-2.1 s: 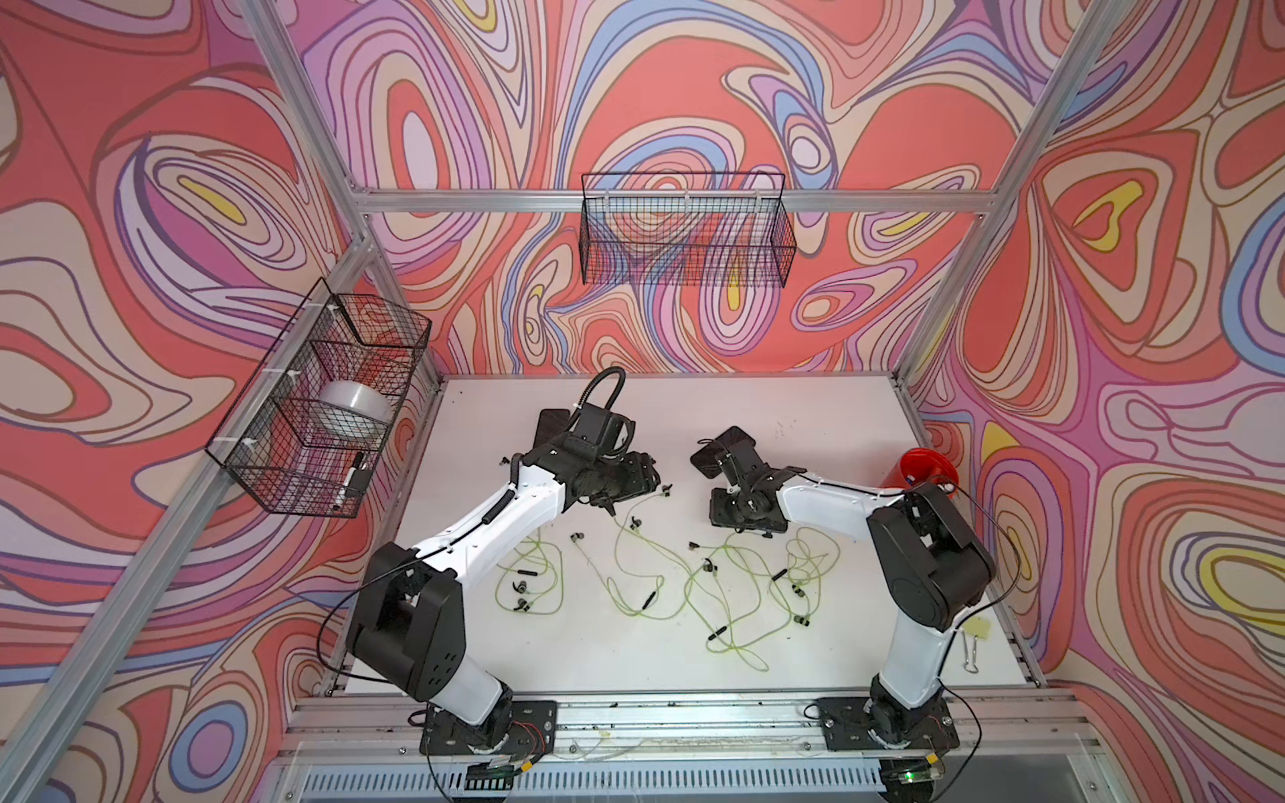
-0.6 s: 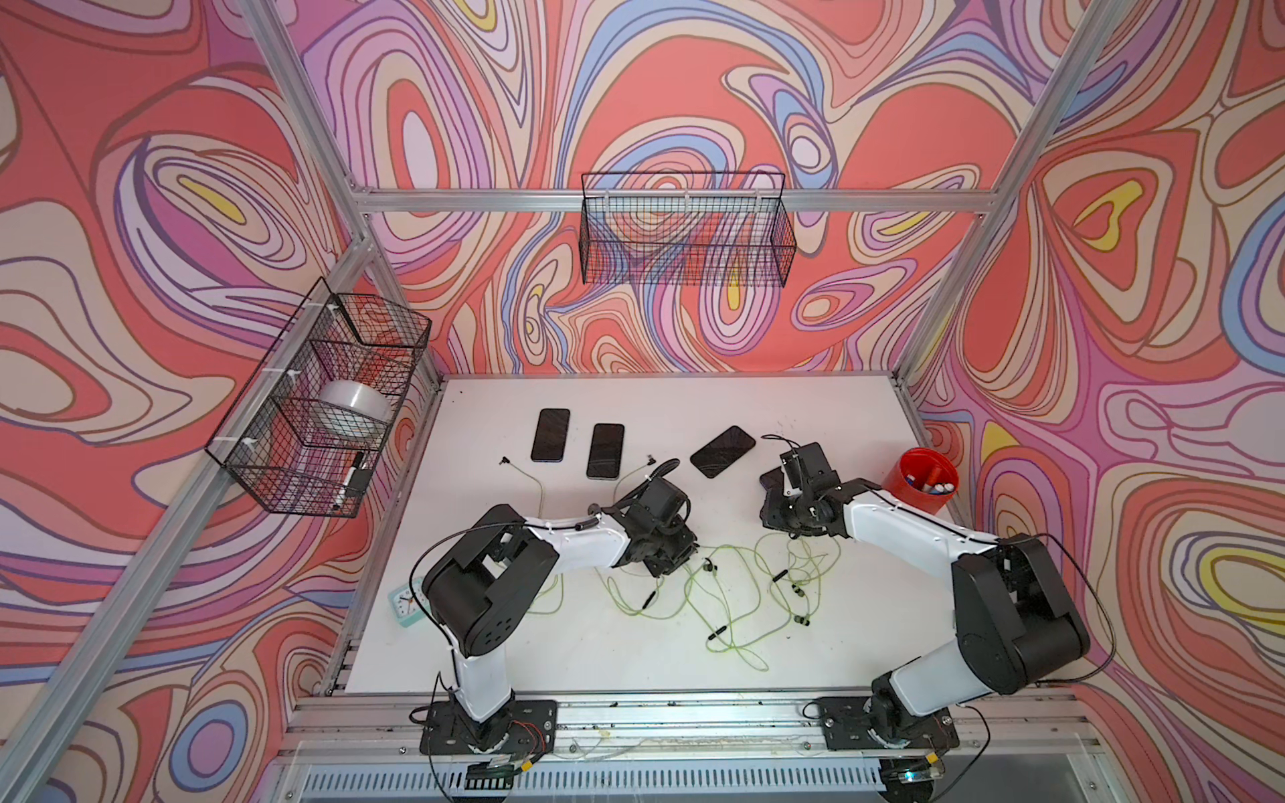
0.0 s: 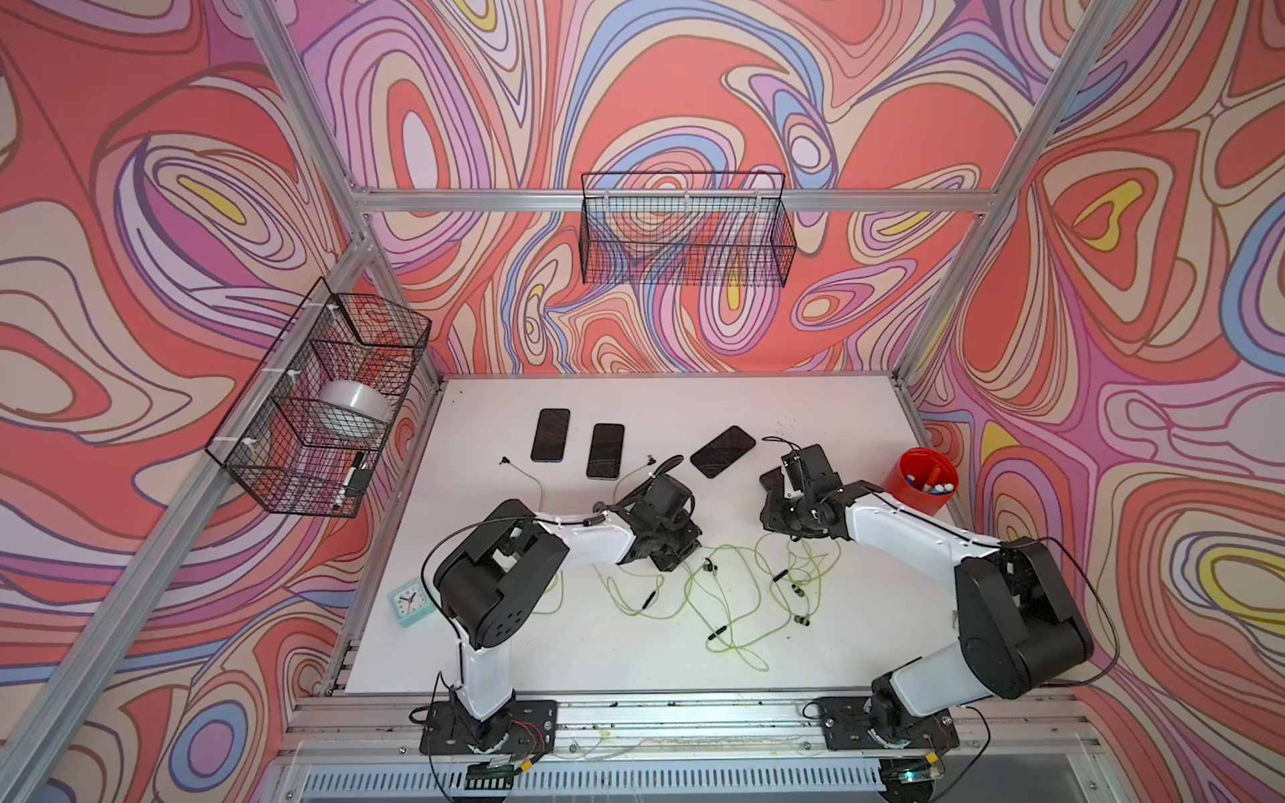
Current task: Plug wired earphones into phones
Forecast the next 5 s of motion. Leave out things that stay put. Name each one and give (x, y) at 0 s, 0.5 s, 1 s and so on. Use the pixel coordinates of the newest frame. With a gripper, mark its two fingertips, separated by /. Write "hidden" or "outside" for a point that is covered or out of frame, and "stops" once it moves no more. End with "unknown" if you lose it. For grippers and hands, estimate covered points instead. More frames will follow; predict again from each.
robot's left gripper: (697, 545)/(697, 545) (699, 515)/(700, 515) (716, 487)/(717, 487) (719, 495)/(719, 495) (726, 494)/(726, 494) (725, 494)/(725, 494) (725, 485)/(727, 484) stops
robot's right gripper: (762, 517)/(782, 521) (756, 513)/(774, 519) (749, 501)/(758, 505) (741, 487)/(744, 490) (732, 492)/(734, 495) (728, 491)/(728, 491) stops

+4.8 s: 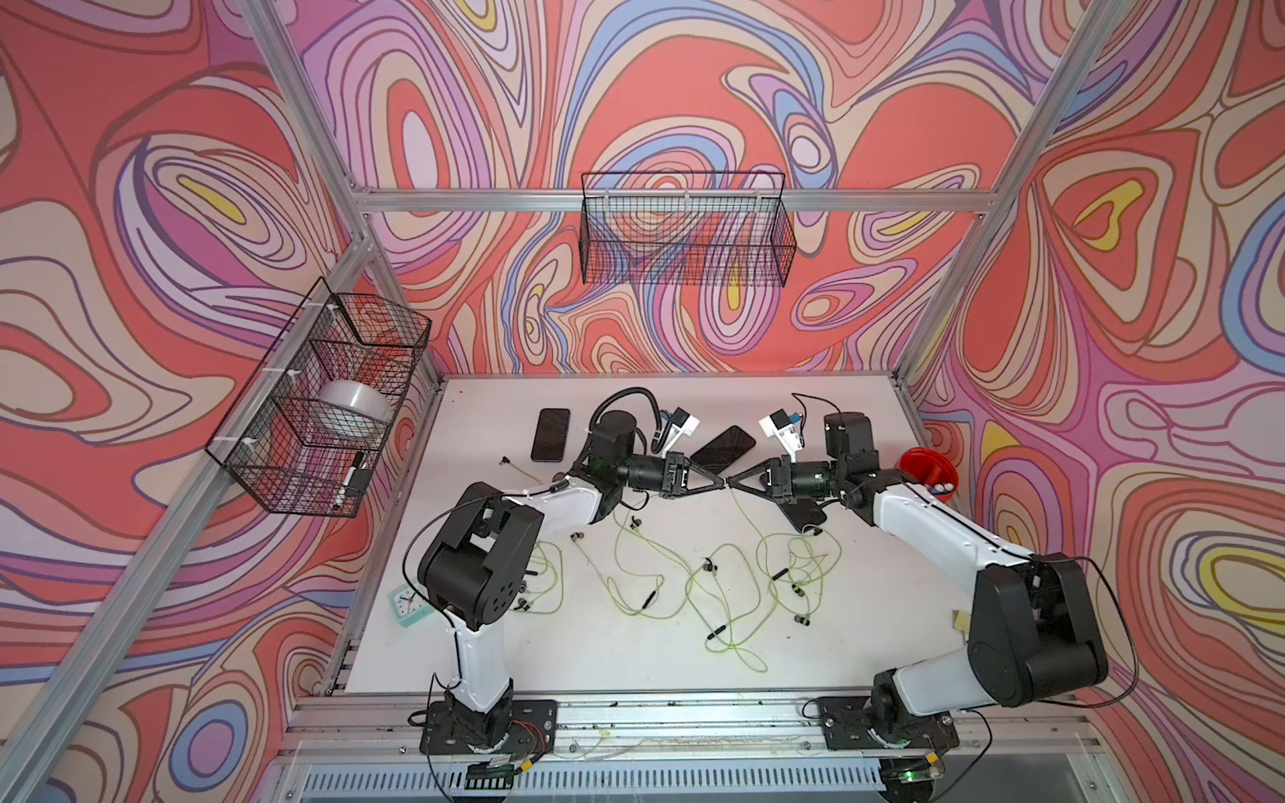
black smartphone: (723, 450) (723, 450) (723, 450) (723, 450) (723, 450) (723, 450) (723, 450) (723, 450) (723, 451) (715, 465) (704, 478)
robot's left gripper: (722, 485)/(722, 485) (722, 482)/(722, 481) (724, 482)/(724, 482) (724, 480)/(725, 480) (721, 481)/(724, 481) (690, 410)/(719, 411) (698, 435)/(734, 455) (698, 452)/(730, 476) (703, 457)/(727, 477) (684, 478)/(709, 495) (685, 472)/(719, 497)
robot's right gripper: (730, 483)/(731, 483) (729, 482)/(731, 484) (728, 477)/(730, 479) (728, 479)/(730, 480) (730, 480)/(730, 481) (756, 492)/(757, 493) (775, 517)/(777, 518) (776, 520)/(777, 521) stops

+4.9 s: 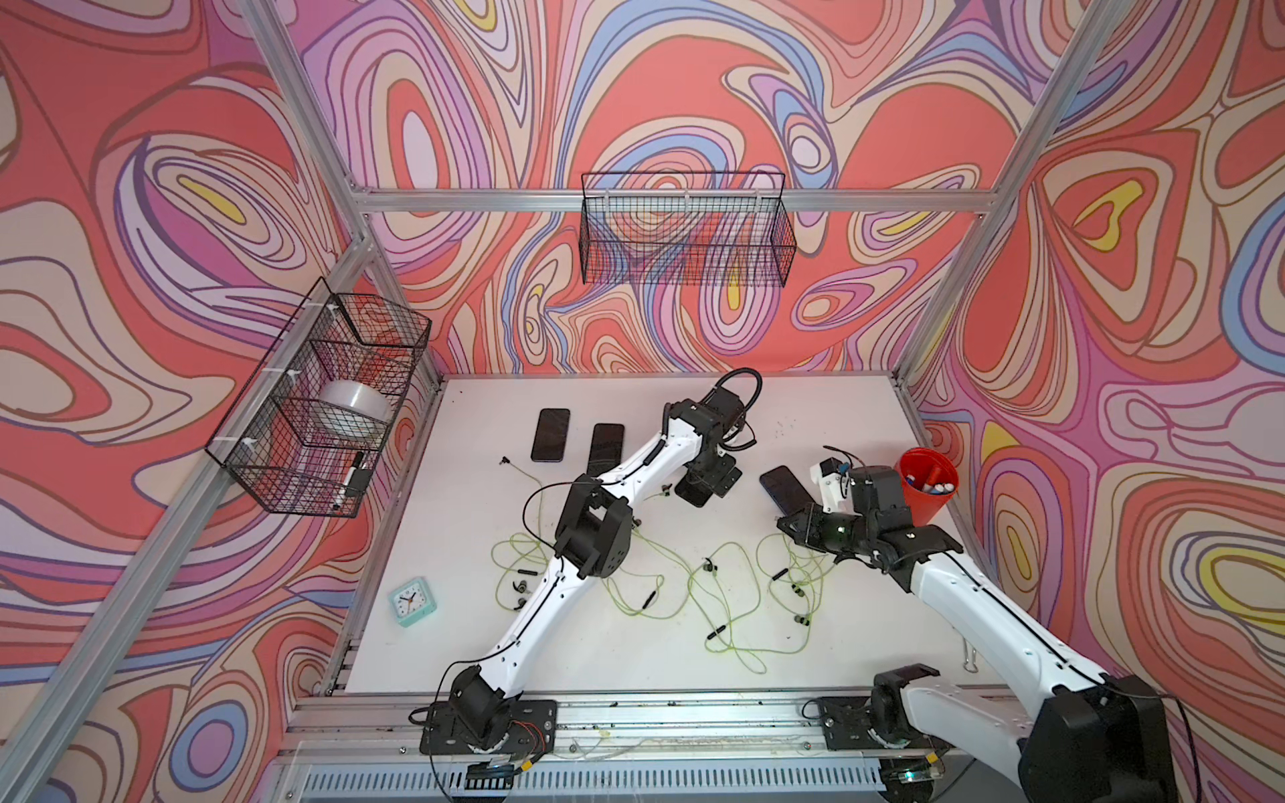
black smartphone: (705, 480) (703, 473) (700, 465) (693, 463) (666, 482) (639, 500) (641, 497) stops
robot's left gripper: (690, 464)/(724, 489) (686, 478)/(710, 496) (679, 481)/(705, 495) (677, 464)/(709, 464) (645, 505)/(670, 479) (642, 518)/(654, 484) (647, 513)/(658, 479) stops
robot's right gripper: (780, 524)/(781, 524) (785, 530)/(787, 530) (773, 525)/(775, 525) (767, 525)/(769, 526) (708, 514)/(710, 514) (685, 510)/(687, 509) (679, 514)/(681, 513) (679, 510)/(681, 509) stops

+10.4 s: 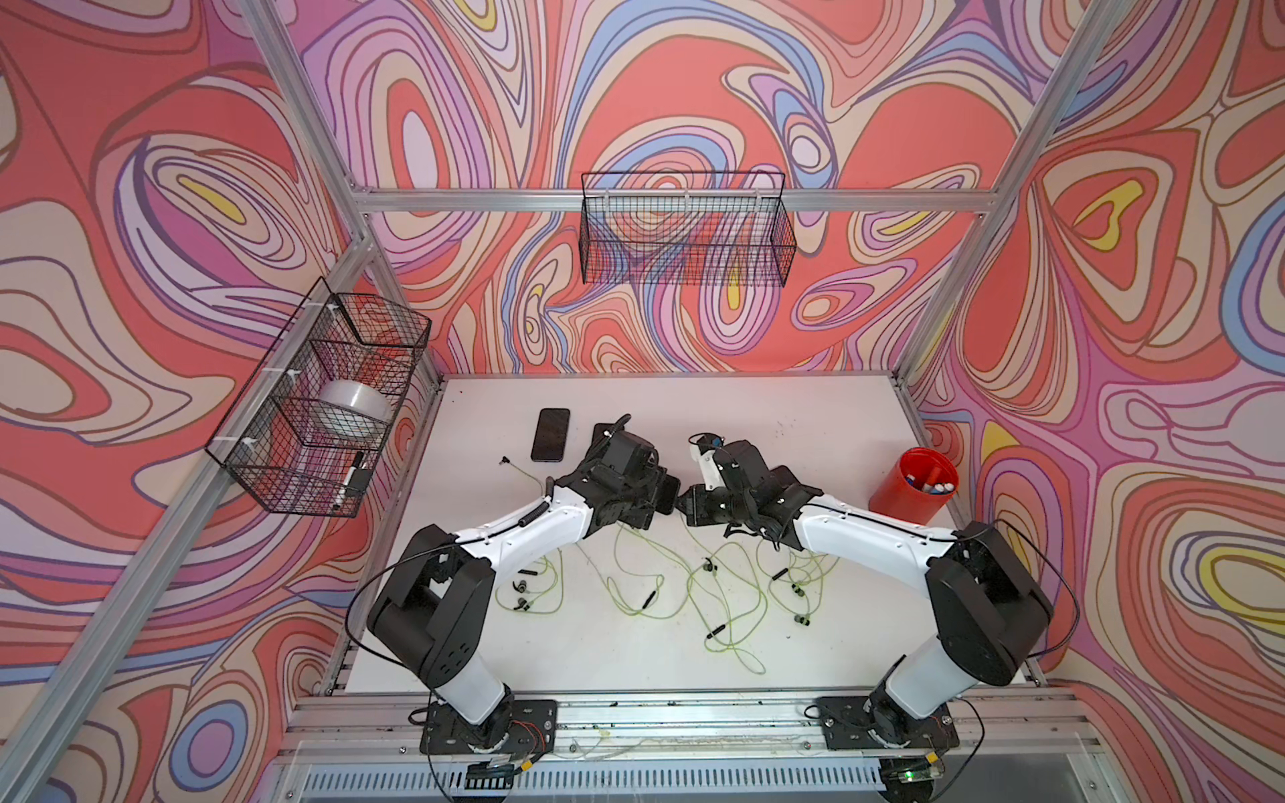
black smartphone: (646, 490) (669, 483) (696, 478) (718, 478) stops
robot's left gripper: (654, 508)/(664, 476) (675, 504)/(693, 475) (702, 477)/(733, 467) (708, 483)/(740, 486) (703, 480)/(746, 491) (634, 432)/(664, 443) (636, 457)/(654, 470) (639, 459)/(649, 466) (638, 477)/(639, 478) (648, 466)/(648, 466) (667, 477)/(668, 477)
robot's right gripper: (676, 503)/(678, 503) (701, 482)/(721, 482) (729, 502)/(750, 504) (735, 513)/(755, 515) (736, 515)/(756, 517) (741, 519)/(761, 521) (745, 522)/(764, 524) (746, 522)/(765, 524) (747, 524)/(766, 526) (720, 507)/(733, 512) (684, 478)/(696, 482)

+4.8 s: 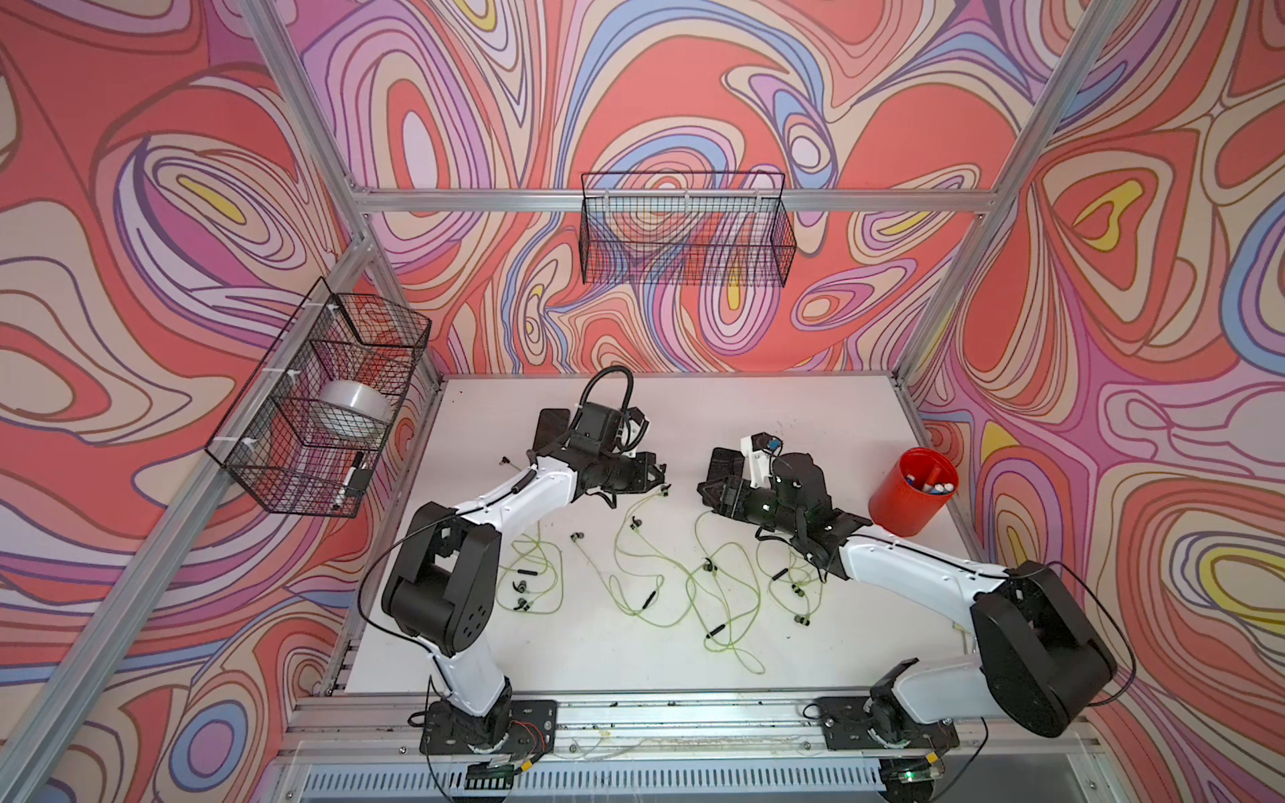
robot's left gripper: (662, 478)/(662, 478) (674, 478)/(675, 478) (679, 487)/(680, 487) (682, 488)/(682, 488) (682, 489)/(682, 489) (642, 470)/(663, 471) (607, 458)/(635, 449) (667, 477)/(677, 467) (690, 494)/(699, 494) (677, 487)/(694, 490) (682, 484)/(693, 486)
robot's right gripper: (699, 487)/(711, 491) (680, 476)/(690, 479) (678, 470)/(685, 473) (677, 473)/(684, 476) (678, 474)/(681, 475) (695, 475)/(696, 476) (696, 479)/(696, 480) (693, 474)/(694, 474) stops

